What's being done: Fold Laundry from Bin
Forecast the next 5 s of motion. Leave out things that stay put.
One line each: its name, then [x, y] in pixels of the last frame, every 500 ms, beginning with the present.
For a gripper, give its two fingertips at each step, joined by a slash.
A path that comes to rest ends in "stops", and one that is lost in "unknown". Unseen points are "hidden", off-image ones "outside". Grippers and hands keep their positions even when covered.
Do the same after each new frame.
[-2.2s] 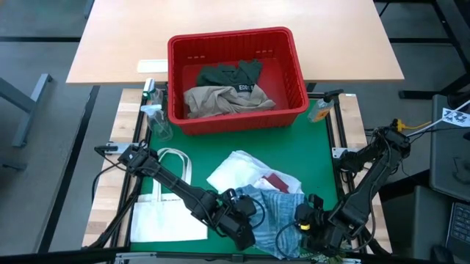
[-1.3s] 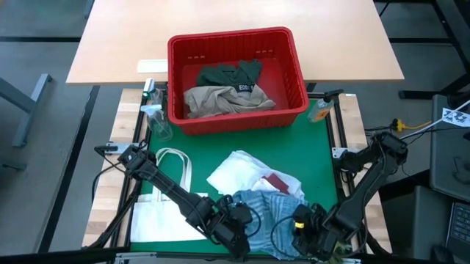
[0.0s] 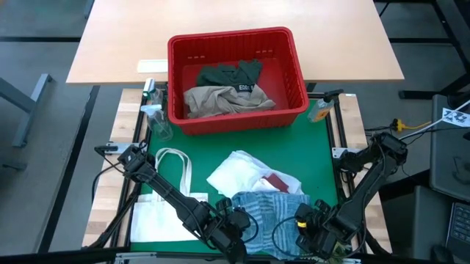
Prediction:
blue striped shorts: [269, 224] [270, 225] [270, 225] [269, 224] [269, 224] [269, 223] [267, 221] [267, 220] [267, 220] [269, 219] [272, 213]
robot's left gripper: [244, 229]/[244, 229] [243, 231]/[243, 231] [238, 230]/[238, 230] [235, 227]/[235, 227] [235, 227]/[235, 227] [232, 220]/[232, 220] [226, 210]/[226, 210] [226, 210]/[226, 210] [226, 210]/[226, 210] [231, 213]/[231, 213] [237, 206]/[237, 206]
robot's right gripper: [299, 229]/[303, 222] [303, 242]/[306, 234] [299, 246]/[302, 239] [296, 250]/[299, 243] [298, 248]/[299, 240] [294, 246]/[296, 238] [288, 244]/[291, 236] [288, 243]/[290, 237] [290, 240]/[290, 239] [295, 239]/[295, 238] [296, 229]/[296, 229]

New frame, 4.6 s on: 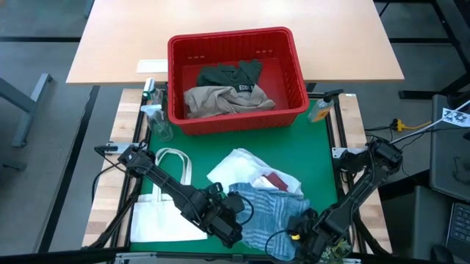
blue striped shorts: [269, 219] [272, 211] [275, 203] [270, 196] [266, 190] [265, 187] [267, 189] [267, 189] [267, 190] [267, 191] [258, 189]
robot's left gripper: [233, 212]/[233, 212] [239, 203]/[239, 203] [255, 184]/[255, 184] [231, 171]/[231, 171] [217, 168]/[217, 168] [218, 164]/[218, 166] [214, 164]/[216, 170] [217, 162]/[218, 168] [222, 165]/[224, 172] [230, 168]/[232, 174] [241, 152]/[243, 158]
robot's right gripper: [296, 237]/[296, 237] [296, 225]/[296, 225] [297, 211]/[297, 211] [295, 207]/[295, 207] [289, 210]/[290, 209] [291, 213]/[292, 210] [307, 213]/[310, 206] [305, 216]/[308, 208] [301, 211]/[304, 204] [304, 210]/[307, 203] [286, 185]/[290, 178]

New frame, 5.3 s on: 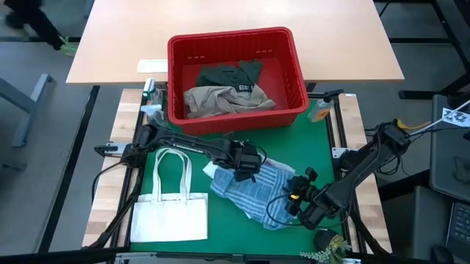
blue striped shorts: [257, 189] [257, 188] [257, 188] [257, 188] [257, 189] [258, 189] [259, 188] [261, 187] [264, 186] [271, 185] [274, 183]
white shirt with maroon patch: [251, 179] [251, 179] [251, 179] [251, 179] [251, 179] [251, 179] [251, 179] [251, 179] [253, 178] [259, 178] [262, 179]
robot's left gripper: [240, 150]/[242, 156] [238, 151]/[241, 156] [236, 153]/[238, 158] [236, 152]/[238, 157] [236, 152]/[239, 157] [243, 146]/[245, 152] [241, 161]/[242, 167] [226, 175]/[227, 181] [219, 173]/[221, 178] [235, 187]/[236, 194] [236, 187]/[237, 194]
robot's right gripper: [283, 188]/[287, 181] [282, 187]/[286, 181] [283, 188]/[287, 182] [286, 191]/[289, 185] [287, 191]/[290, 185] [291, 190]/[294, 183] [281, 200]/[284, 192] [273, 214]/[274, 206] [281, 212]/[283, 204] [298, 202]/[299, 195] [301, 202]/[302, 194]

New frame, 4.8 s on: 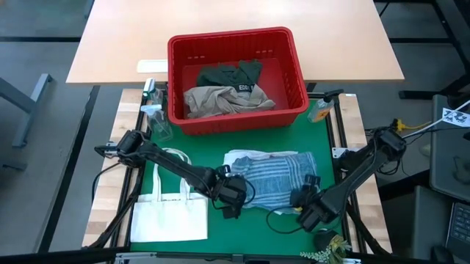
robot's left gripper: [236, 189]/[238, 195] [239, 178]/[241, 184] [246, 174]/[248, 180] [254, 179]/[256, 185] [243, 187]/[244, 193] [247, 192]/[249, 199] [248, 191]/[249, 197] [248, 191]/[249, 197] [244, 193]/[246, 199] [220, 167]/[222, 174] [215, 176]/[216, 182]
robot's right gripper: [300, 201]/[301, 193] [299, 199]/[300, 192] [295, 197]/[296, 189] [292, 199]/[294, 191] [293, 201]/[294, 193] [295, 205]/[296, 198] [295, 202]/[296, 195] [295, 202]/[296, 195] [295, 207]/[296, 199] [296, 208]/[296, 200] [301, 213]/[301, 205]

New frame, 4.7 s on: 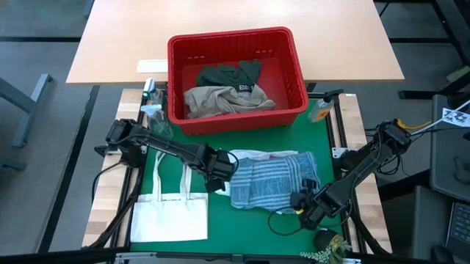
blue striped shorts: [275, 183] [275, 183] [275, 183] [275, 183] [275, 183] [275, 183] [271, 180] [264, 177] [260, 176] stops
white shirt with maroon patch: [262, 179] [262, 179] [262, 179] [262, 179] [262, 179] [261, 179] [258, 176] [252, 173] stops
robot's left gripper: [211, 165]/[213, 171] [220, 183]/[222, 188] [226, 185]/[228, 190] [225, 183]/[228, 190] [232, 183]/[236, 193] [247, 186]/[247, 187] [239, 170]/[239, 170] [230, 165]/[230, 165] [224, 160]/[225, 163] [224, 161]/[228, 168] [222, 152]/[225, 160]
robot's right gripper: [297, 210]/[298, 202] [304, 216]/[304, 208] [308, 220]/[307, 212] [308, 220]/[307, 212] [308, 220]/[307, 212] [307, 221]/[306, 213] [302, 222]/[302, 214] [293, 216]/[293, 208] [291, 213]/[291, 205] stops

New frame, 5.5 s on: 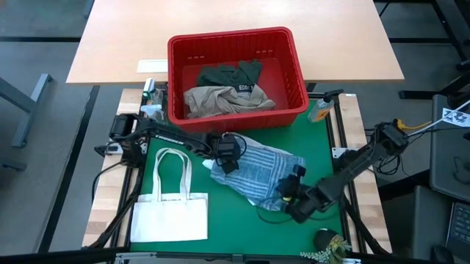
white shirt with maroon patch: [250, 171] [253, 173] [256, 178] stops
robot's left gripper: [226, 147]/[230, 153] [231, 157]/[235, 163] [229, 172]/[233, 179] [234, 171]/[237, 178] [235, 170]/[238, 177] [235, 170]/[238, 177] [244, 172]/[246, 179] [264, 149]/[265, 158] [248, 76]/[253, 82] [215, 76]/[222, 80] [215, 87]/[221, 92]
robot's right gripper: [277, 189]/[279, 181] [287, 194]/[289, 186] [293, 192]/[294, 184] [288, 192]/[289, 184] [288, 193]/[289, 185] [288, 193]/[289, 185] [288, 193]/[289, 185] [289, 195]/[290, 187] [286, 191]/[287, 183] [282, 181]/[283, 173] [279, 164]/[279, 157]

